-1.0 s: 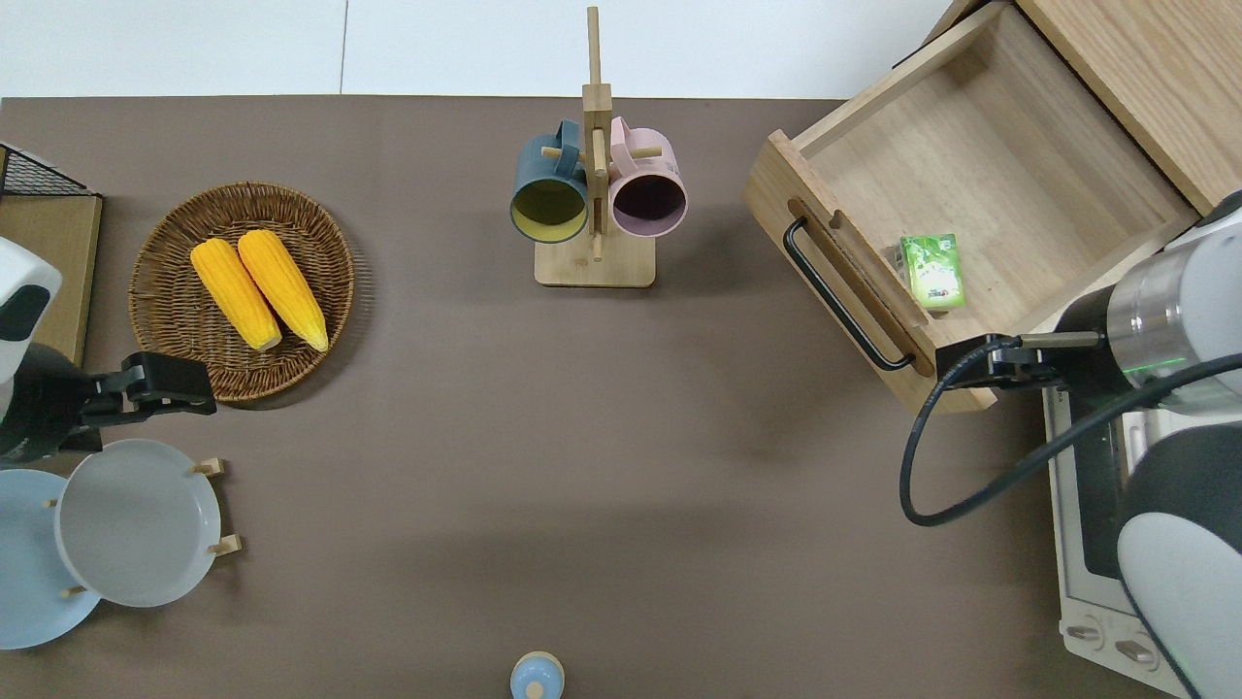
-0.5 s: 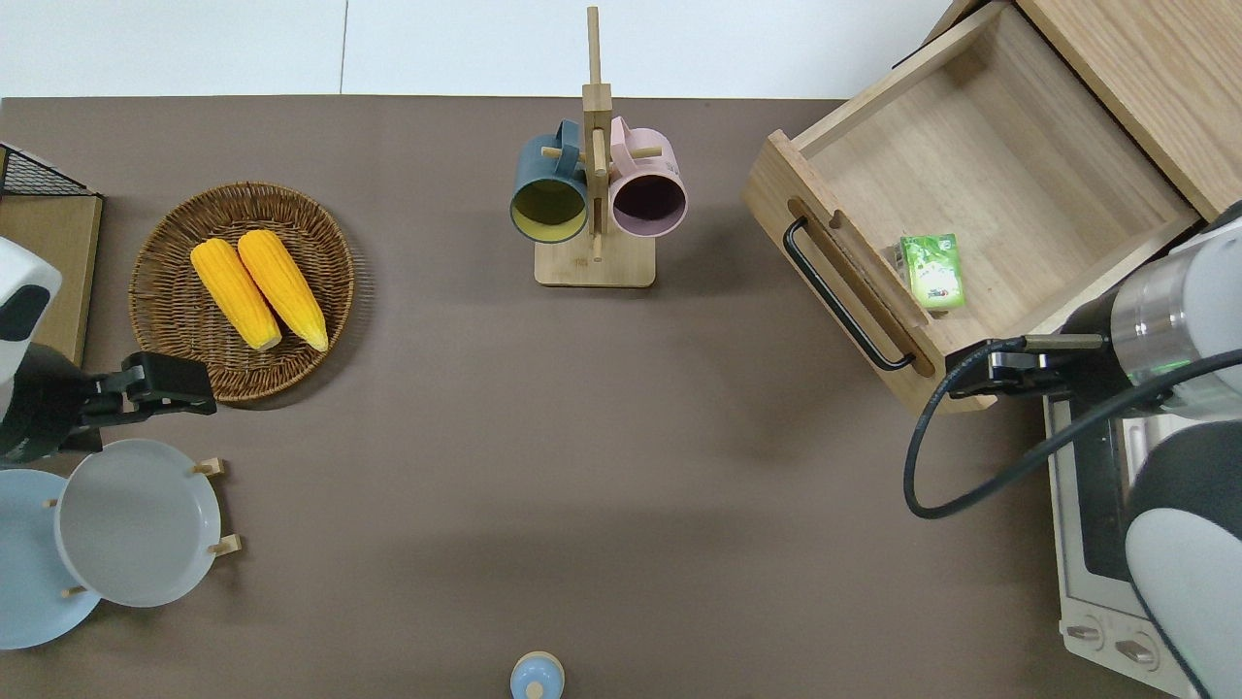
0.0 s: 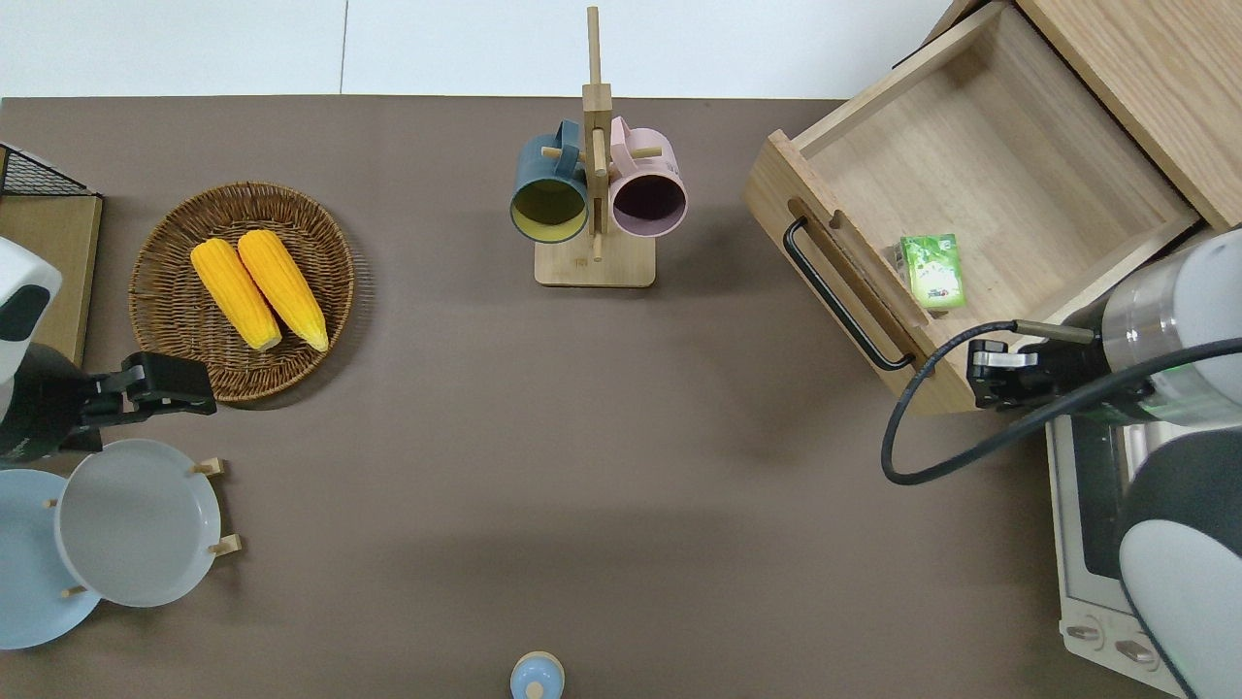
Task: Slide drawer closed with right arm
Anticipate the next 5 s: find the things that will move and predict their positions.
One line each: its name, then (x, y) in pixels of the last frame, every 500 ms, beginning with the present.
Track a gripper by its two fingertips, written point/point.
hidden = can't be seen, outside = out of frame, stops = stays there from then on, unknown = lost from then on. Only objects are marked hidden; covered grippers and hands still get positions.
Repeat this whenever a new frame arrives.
wooden drawer with black handle: (974, 206) (974, 206) (974, 206) (974, 206) (974, 206) (974, 206) (977, 203) (988, 195) (998, 186) (1023, 164) (1056, 138)
small green packet: (931, 272) (931, 272) (931, 272) (931, 272) (931, 272) (931, 272) (931, 272) hidden hidden hidden (1054, 183)
robot's right gripper: (1002, 400)/(981, 396) (935, 425)/(924, 419) (828, 449)/(820, 443) (762, 430)/(756, 424) (775, 381)/(773, 378) (774, 363)/(773, 362) (806, 344)/(805, 344) (808, 312)/(807, 311) (833, 295)/(833, 294) (880, 283)/(880, 283) (944, 265)/(943, 265)

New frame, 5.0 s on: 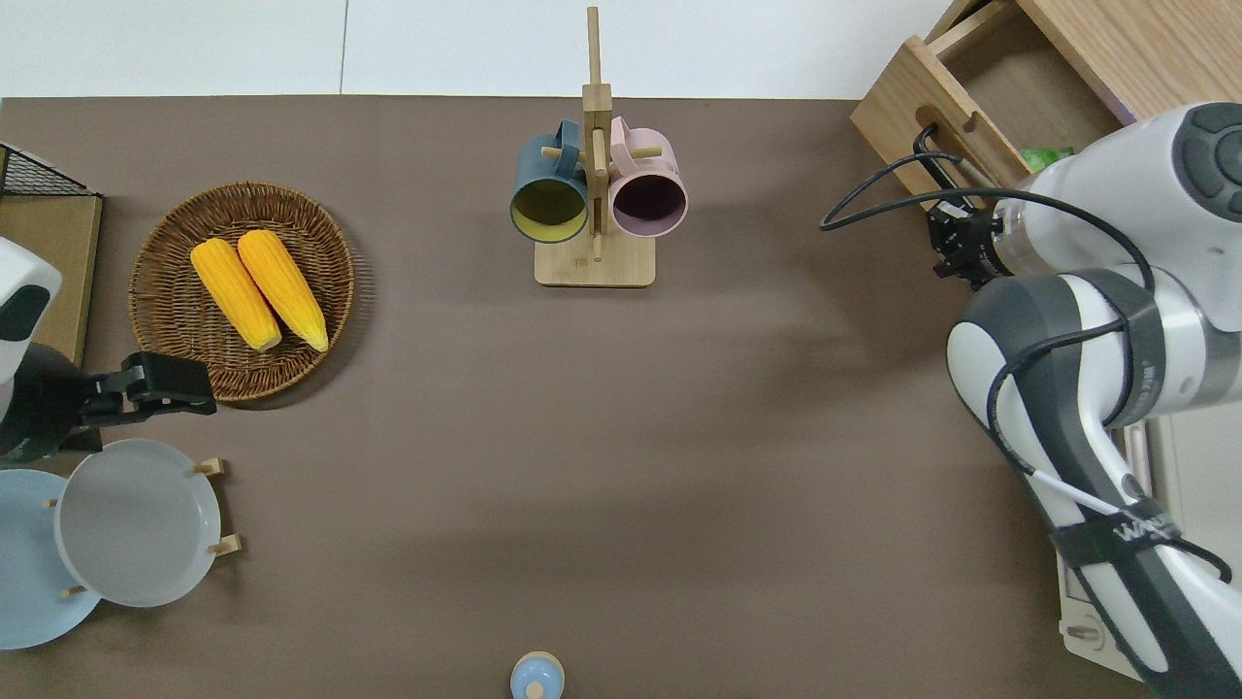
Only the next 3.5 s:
wooden drawer with black handle: (1056, 138) (1087, 120) stops
robot's right gripper: (944, 265)/(943, 265) (1016, 228)/(1015, 228) (1029, 221)/(1029, 220) (1020, 226)/(996, 206) (957, 270)/(913, 246) (965, 312)/(874, 289) (1066, 376)/(959, 381) (1116, 400)/(1008, 411)

